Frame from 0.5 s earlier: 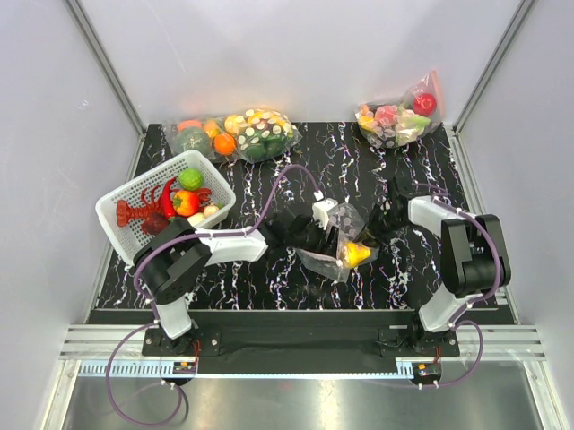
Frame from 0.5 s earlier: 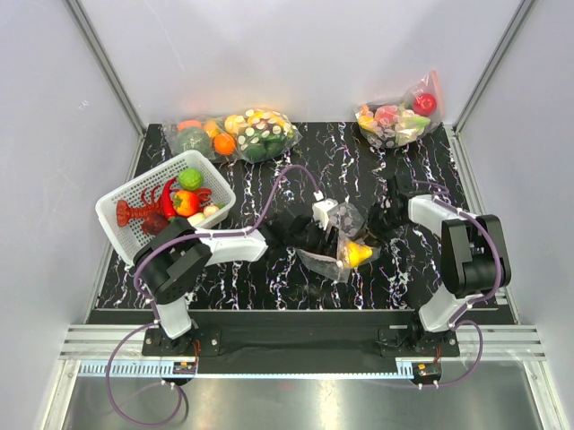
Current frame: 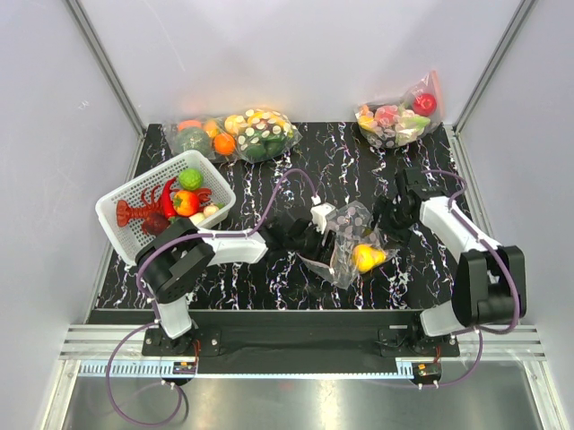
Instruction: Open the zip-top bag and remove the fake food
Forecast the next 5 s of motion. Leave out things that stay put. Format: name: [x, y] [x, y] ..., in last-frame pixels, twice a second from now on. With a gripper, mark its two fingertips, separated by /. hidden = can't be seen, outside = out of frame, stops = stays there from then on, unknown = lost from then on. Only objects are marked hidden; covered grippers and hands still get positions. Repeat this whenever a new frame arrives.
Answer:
clear polka-dot zip-top bag: [346, 245] [345, 245] [344, 246] [343, 246] [343, 245] [344, 246] [343, 247] [340, 248] [342, 242] [349, 227] [354, 218]
yellow fake pear: [367, 258] [363, 261] [360, 264] [354, 264] [353, 264] [354, 266] [347, 271] [339, 274] [320, 264] [280, 234] [205, 209]
robot's left gripper: [326, 253]/[338, 262] [320, 256]/[333, 264] [320, 256]/[332, 264] [326, 254]/[339, 263] [336, 256]/[349, 265] [340, 256]/[354, 268] [345, 258]/[358, 268] [328, 264]/[340, 276] [311, 254]/[324, 266] [280, 230]/[295, 240] [175, 200]/[197, 195]
robot's right gripper: [364, 236]/[384, 246] [370, 243]/[393, 254] [372, 252]/[379, 256] [368, 255]/[368, 255] [364, 253]/[364, 253] [361, 252]/[361, 252] [360, 253]/[360, 253] [362, 248]/[362, 248] [367, 241]/[367, 241] [382, 225]/[382, 225] [384, 208]/[393, 214]

